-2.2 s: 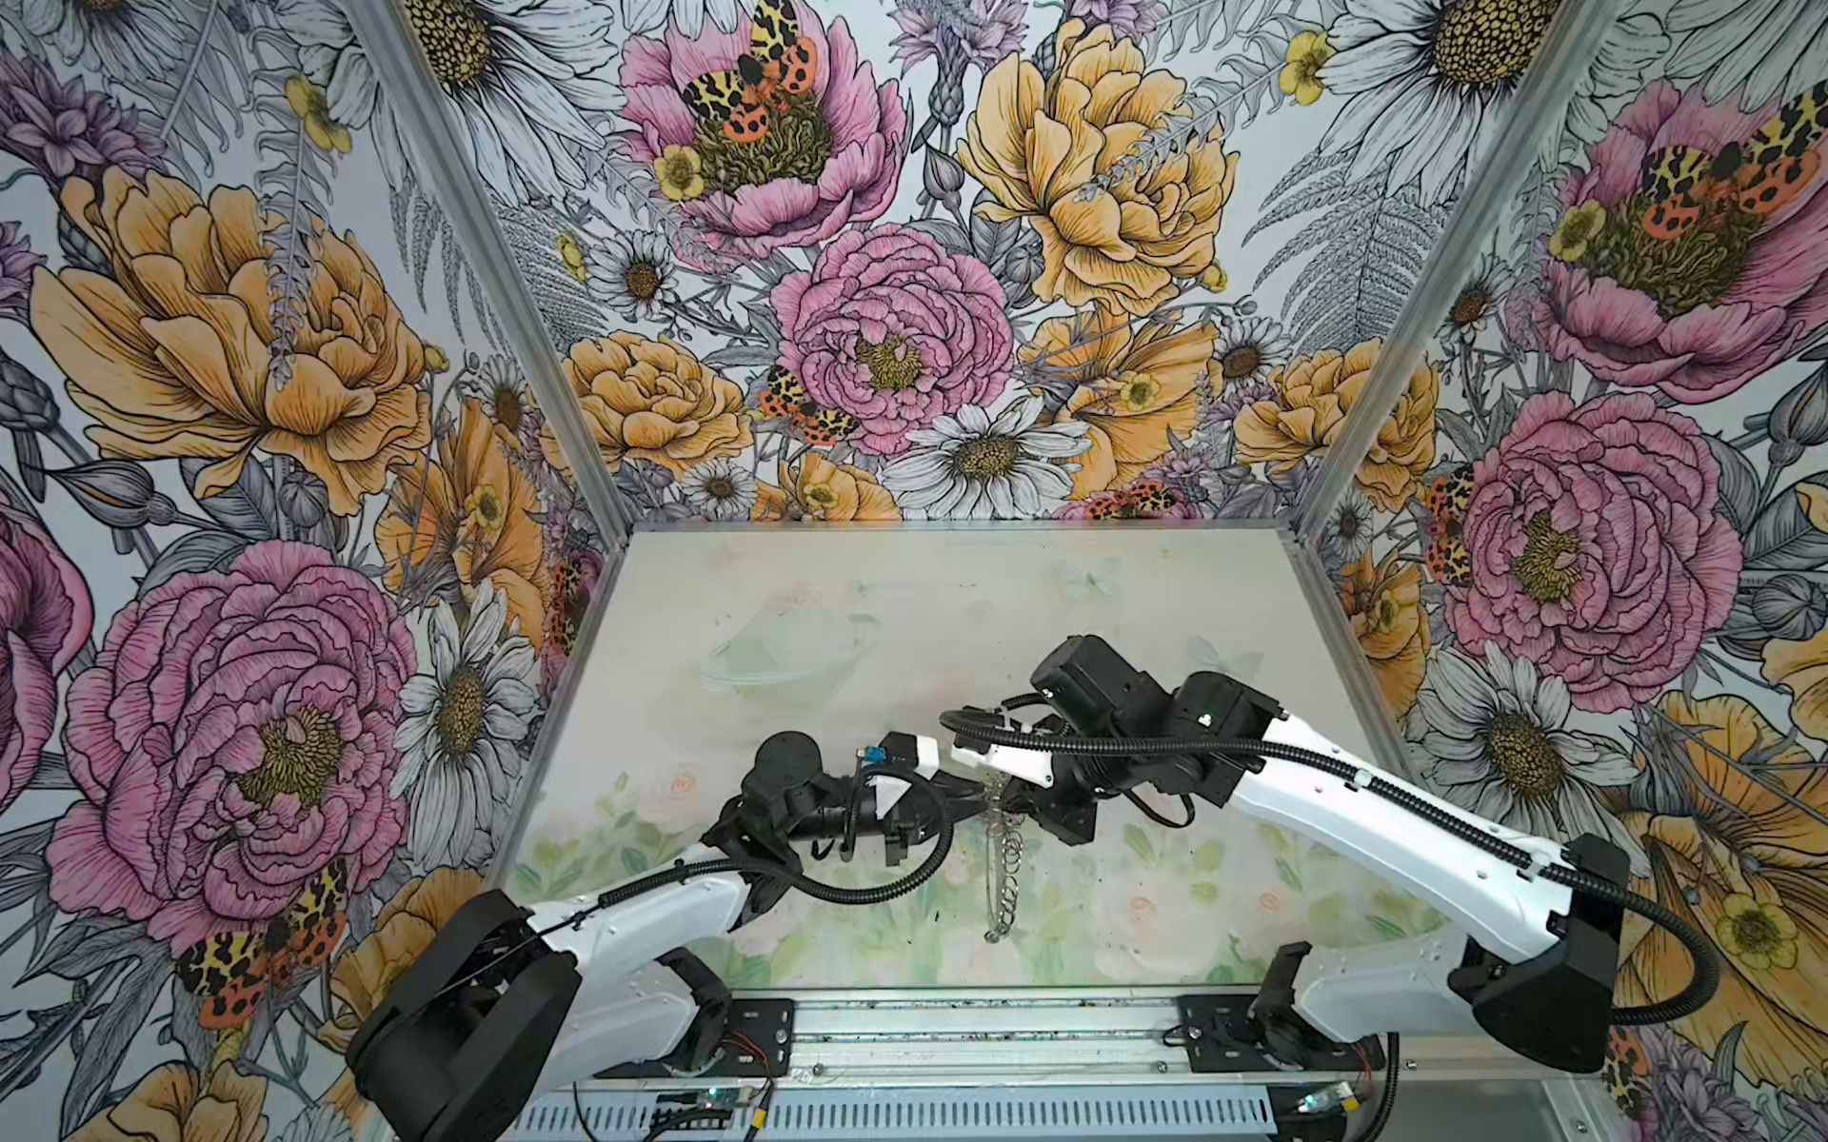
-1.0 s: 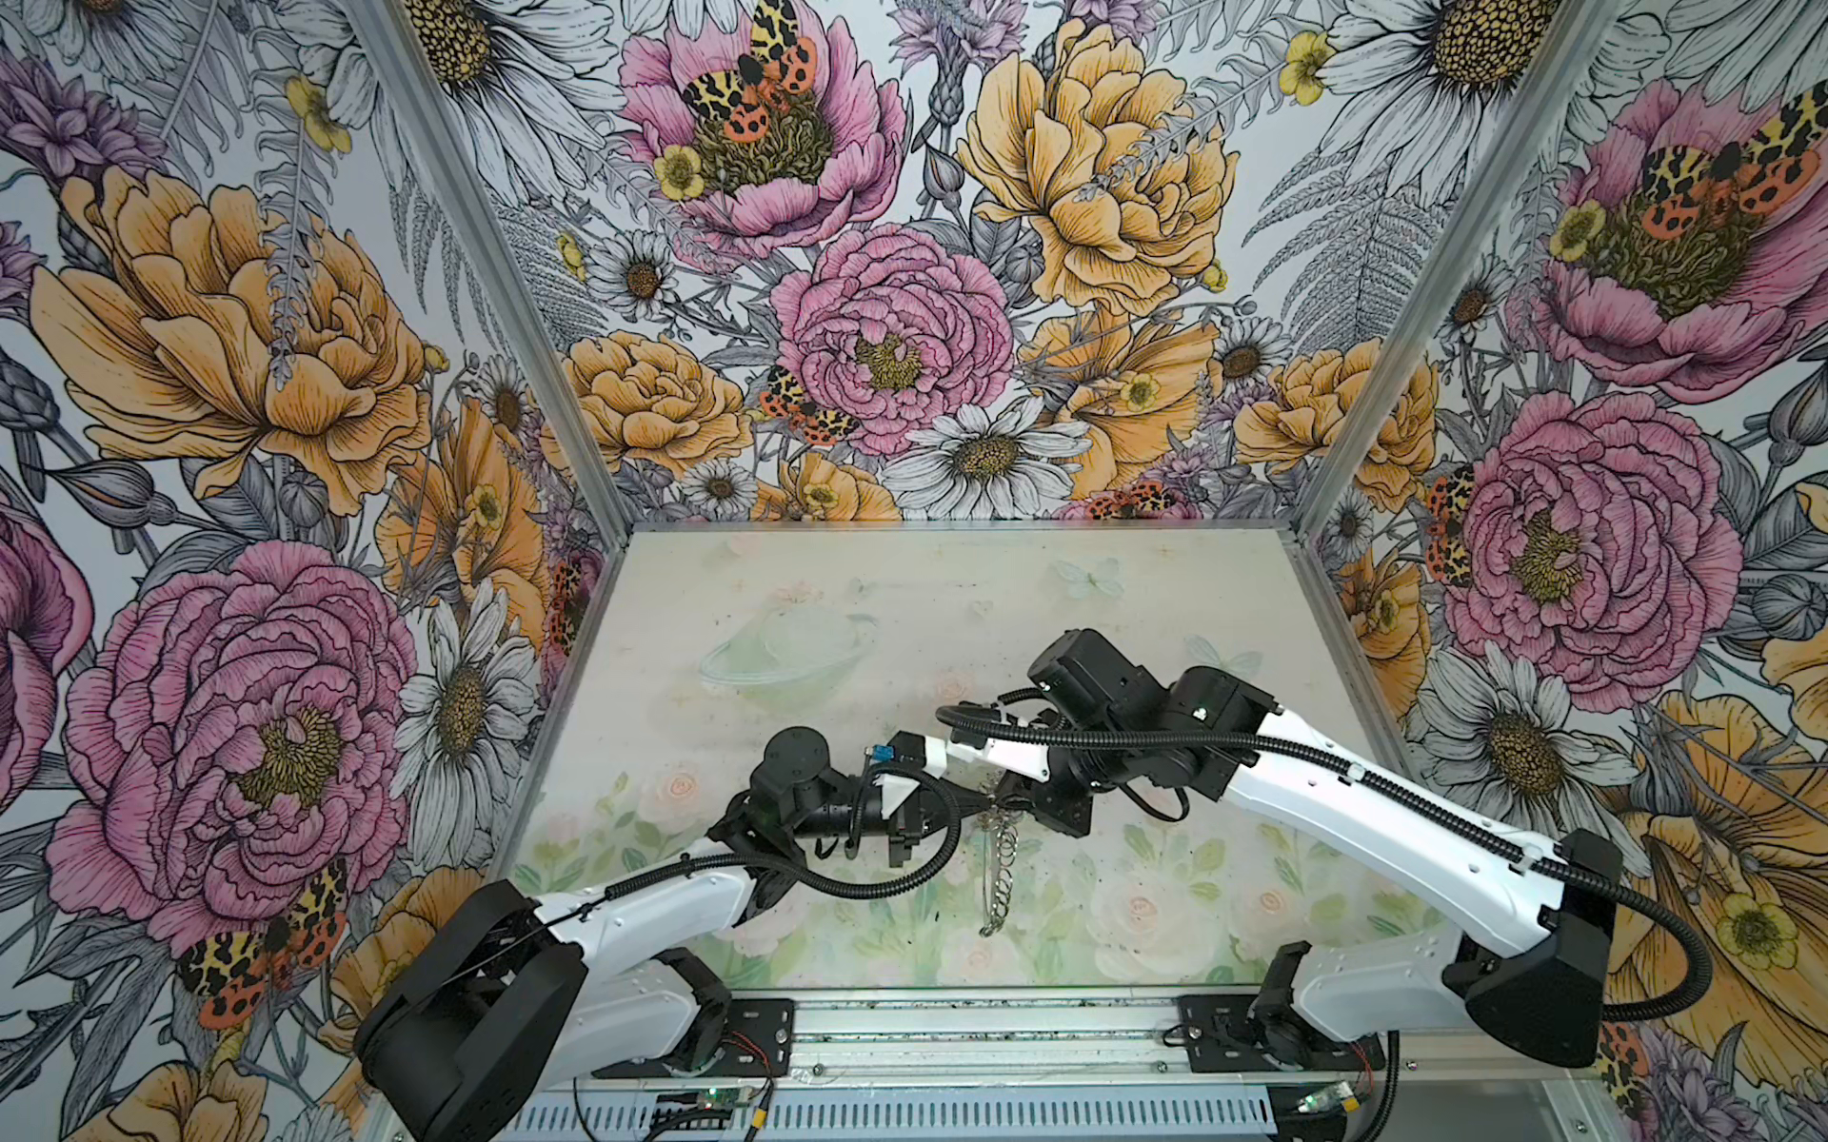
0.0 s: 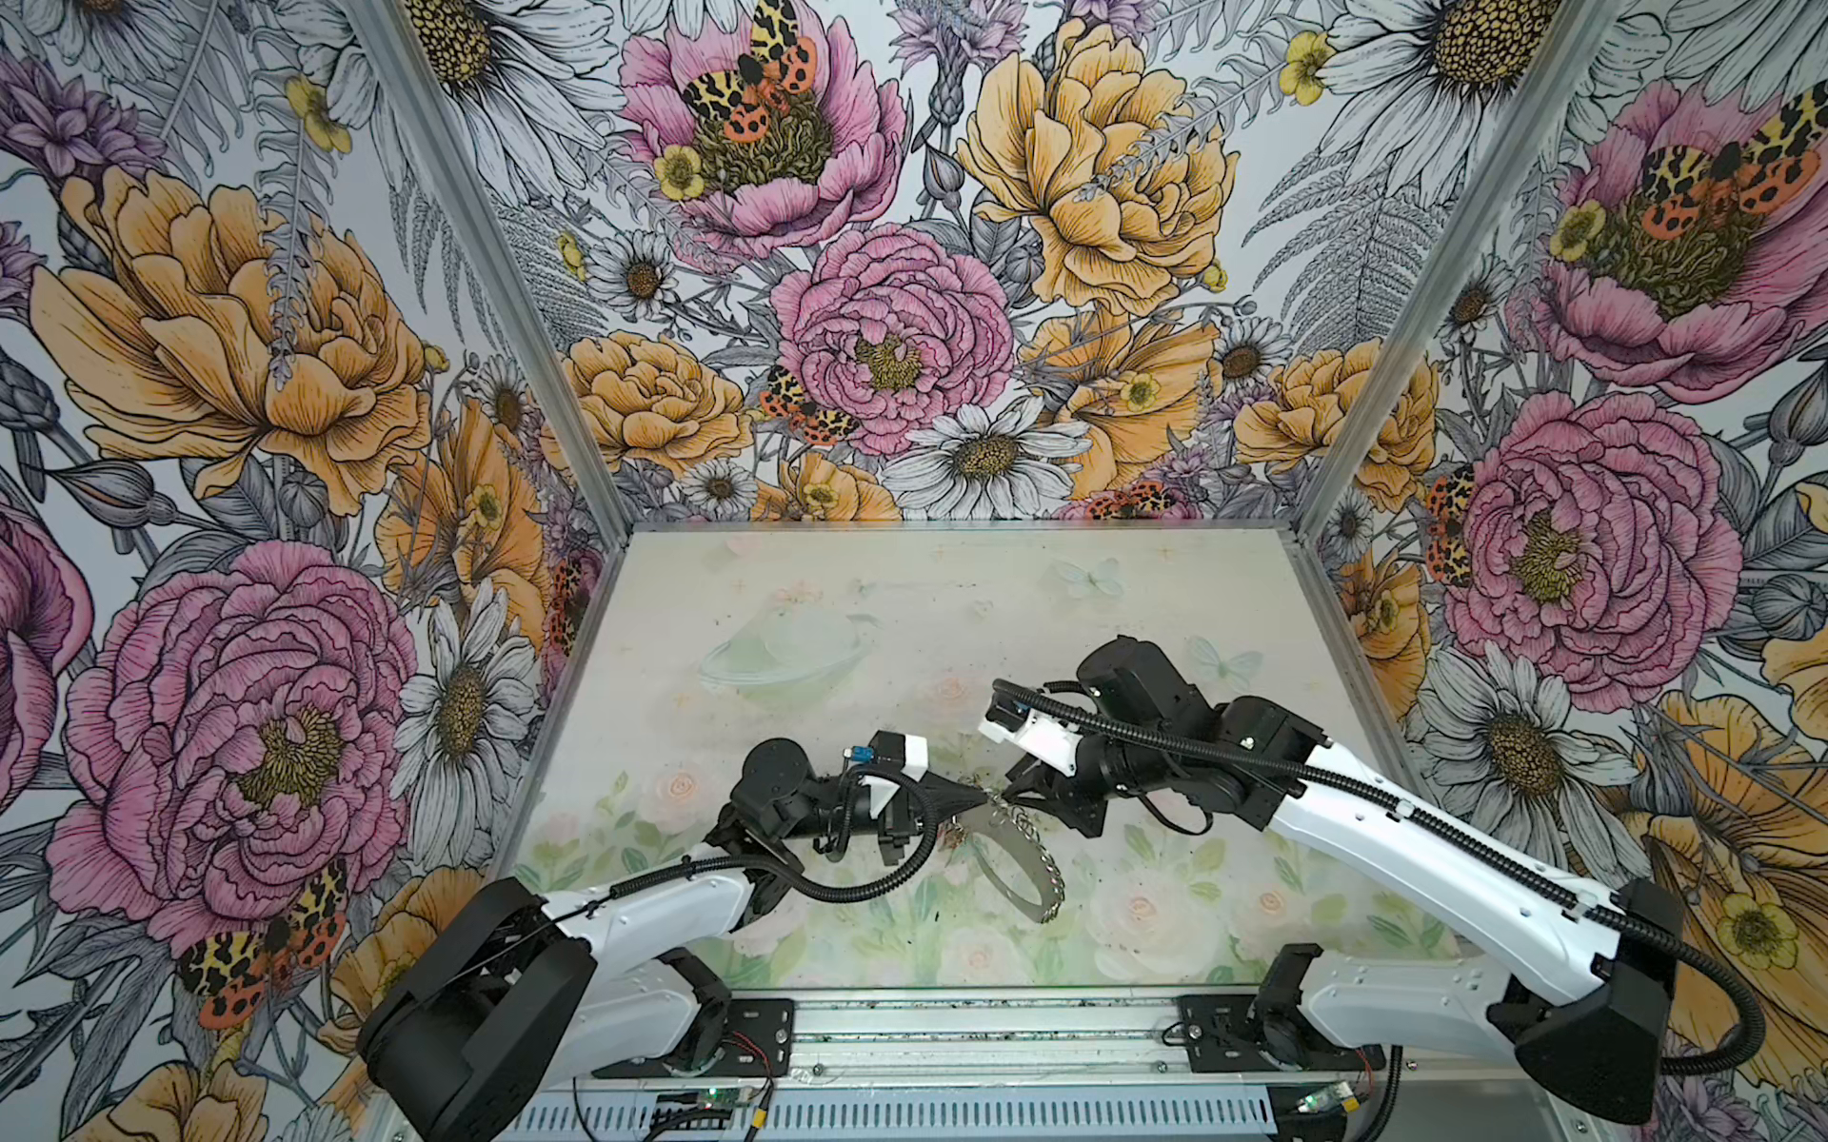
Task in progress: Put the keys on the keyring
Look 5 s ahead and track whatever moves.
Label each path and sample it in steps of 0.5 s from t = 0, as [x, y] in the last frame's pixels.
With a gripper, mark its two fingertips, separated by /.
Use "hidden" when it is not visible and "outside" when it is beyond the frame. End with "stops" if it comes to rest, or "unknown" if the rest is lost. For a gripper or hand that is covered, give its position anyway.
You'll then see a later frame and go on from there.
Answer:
metal keyring plate with tagged keys: [1008, 854] [998, 851] [969, 804] [978, 752] [1004, 735] [1010, 706] [1017, 695] [1023, 692] [1028, 688] [1027, 699] [1015, 691]
robot's left gripper: [986, 797]/[986, 798] [983, 789]/[983, 790] [971, 754]/[971, 755] [959, 700]/[959, 700] [971, 695]/[972, 695] [969, 687]/[969, 687] [972, 669]/[972, 669] stops
robot's right gripper: [1005, 796]/[1010, 780] [997, 801]/[1003, 783] [1037, 765]/[1053, 744] [1023, 807]/[1039, 788] [1006, 813]/[1022, 793] [1015, 782]/[1033, 764] [1027, 753]/[1049, 734] [1022, 750]/[1038, 731] [1023, 747]/[1039, 729] [1025, 731]/[1033, 719] [1020, 723]/[1021, 722]

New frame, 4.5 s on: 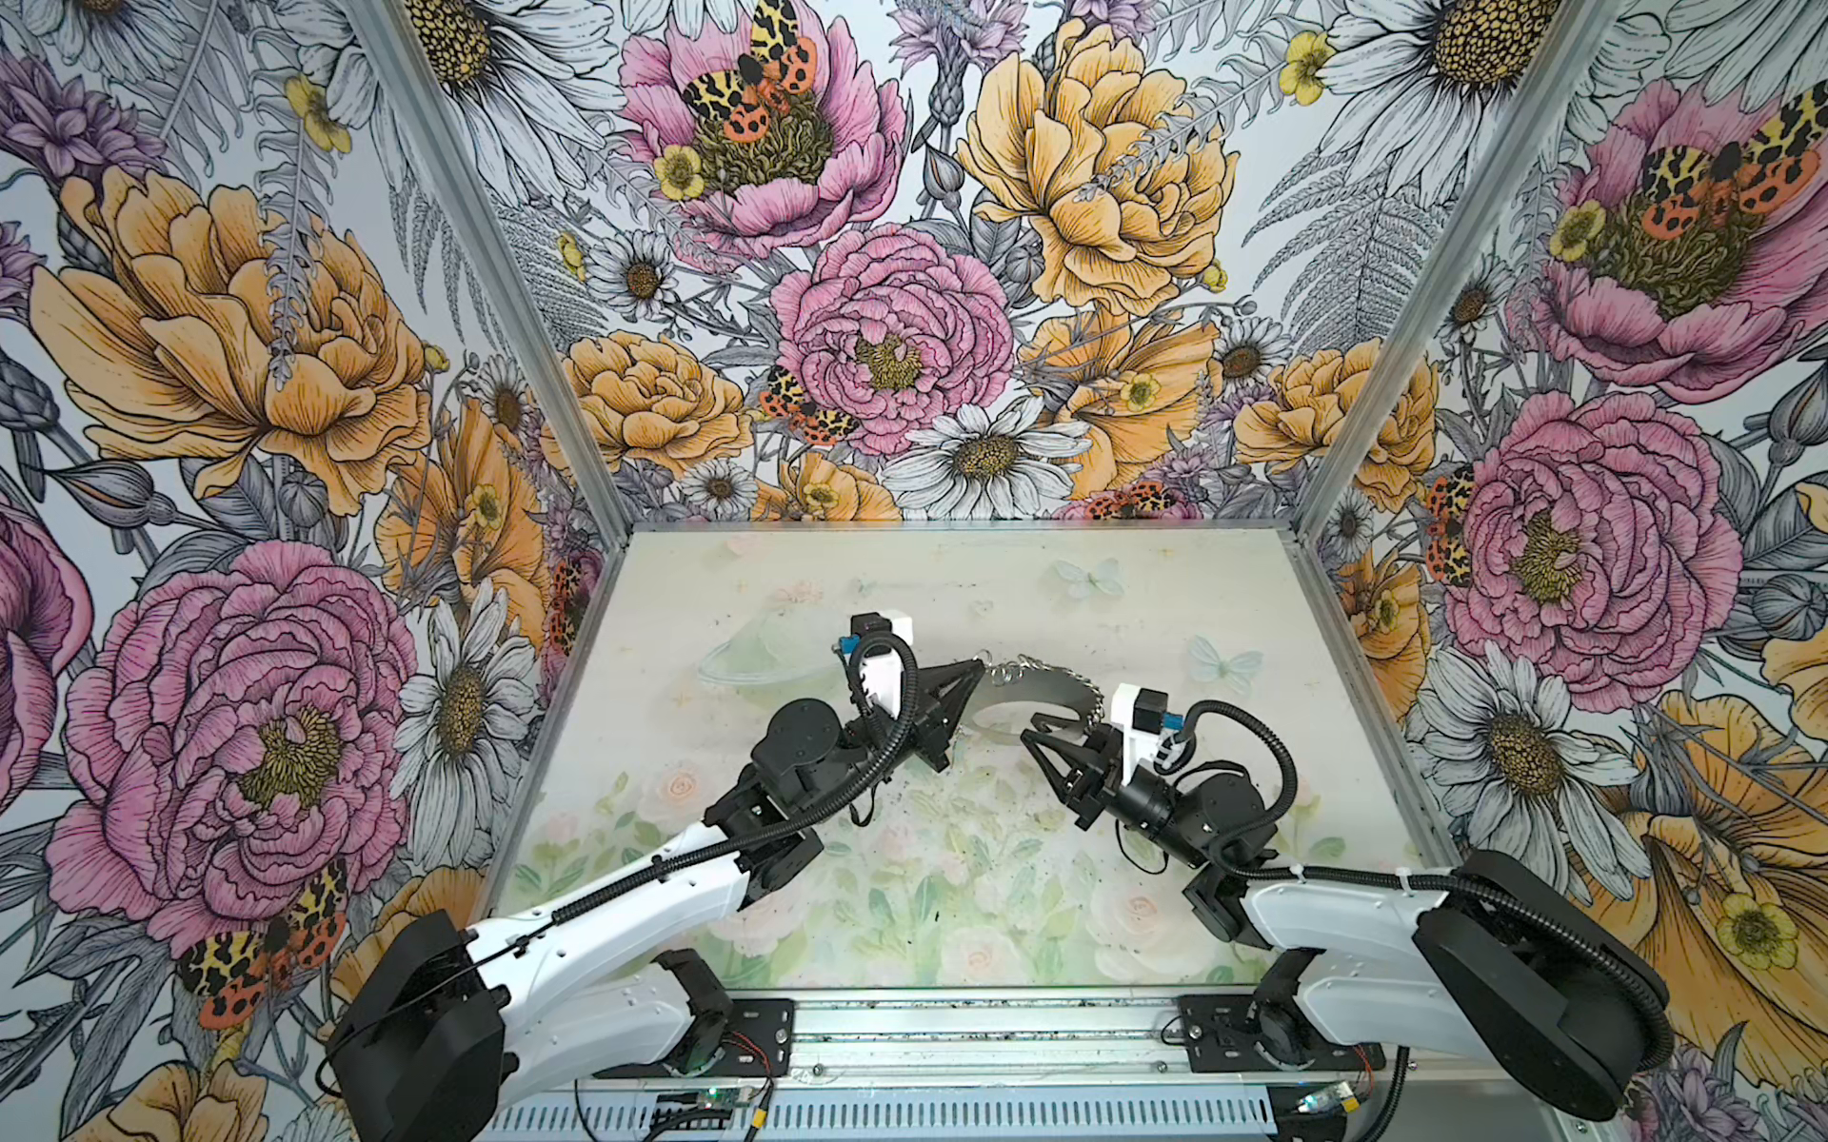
metal keyring plate with tagged keys: [1028, 699] [1016, 691] [1027, 695] [944, 715] [861, 723] [926, 724] [978, 728] [1010, 736] [1042, 744] stops
robot's left gripper: [982, 665]/[983, 665] [973, 660]/[976, 662] [837, 637]/[870, 637] [746, 689]/[784, 680] [719, 718]/[761, 706] [721, 721]/[765, 710] [737, 723]/[781, 713] [726, 716]/[785, 698] [693, 686]/[769, 661] [701, 676]/[772, 675] [716, 652]/[791, 659]
robot's right gripper: [1026, 731]/[1034, 718] [1020, 727]/[1021, 726] [1046, 709]/[1047, 709] [984, 714]/[984, 714] [869, 710]/[870, 709] [941, 714]/[942, 714] [1021, 707]/[1022, 707] [1116, 716]/[1148, 717] [1186, 662]/[1251, 662] stops

